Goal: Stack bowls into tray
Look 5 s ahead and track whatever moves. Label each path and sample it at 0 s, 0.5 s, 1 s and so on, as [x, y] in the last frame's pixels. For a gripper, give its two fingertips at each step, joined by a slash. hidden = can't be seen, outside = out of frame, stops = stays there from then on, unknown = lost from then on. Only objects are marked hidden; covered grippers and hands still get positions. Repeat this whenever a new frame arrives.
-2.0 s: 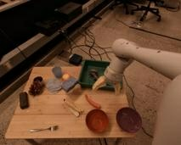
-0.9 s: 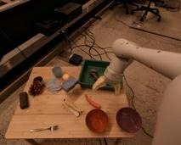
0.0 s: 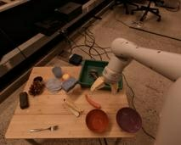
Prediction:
robot's right gripper: [93, 94]/[111, 94] [94, 95]/[111, 93] [97, 100]/[111, 95] [97, 106]/[109, 100] [97, 110]/[109, 105] [103, 120]/[115, 113] [113, 139]/[125, 129] [112, 139]/[124, 129] [112, 139]/[124, 128] [107, 129]/[119, 119] [107, 129]/[117, 117]

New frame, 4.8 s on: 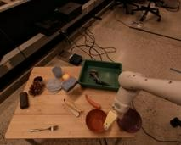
robot's right gripper: [107, 127]/[117, 117] [107, 131]/[117, 118] [108, 129]/[118, 116] [109, 123]/[119, 112] [105, 119]/[115, 110] [106, 120]/[115, 110] [106, 118]/[115, 108] [103, 115]/[112, 107] [100, 115]/[108, 106] [98, 115]/[106, 107] [97, 117]/[104, 109]

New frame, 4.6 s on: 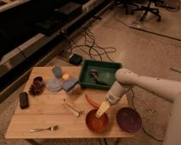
red bowl: [97, 121] [96, 121] [95, 121] [96, 118] [102, 116] [112, 116] [123, 114] [126, 114] [129, 117] [130, 117] [132, 118]
robot's right gripper: [98, 116]/[105, 107] [97, 117]/[104, 109] [97, 117]/[100, 113] [101, 112]/[101, 112] [106, 110]/[107, 109] [116, 110]/[117, 109] [128, 108]/[128, 108] [130, 109]/[131, 108] [133, 111]/[134, 111] [134, 114]/[134, 114] [136, 114]/[136, 113]

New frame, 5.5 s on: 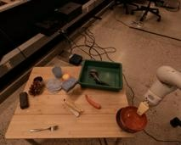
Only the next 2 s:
red bowl: [134, 119] [133, 119] [131, 120] [129, 120] [129, 120]
robot's right gripper: [136, 115]/[140, 113] [135, 115]/[144, 110] [134, 115]/[142, 110] [134, 114]/[142, 109] [132, 116]/[141, 110]

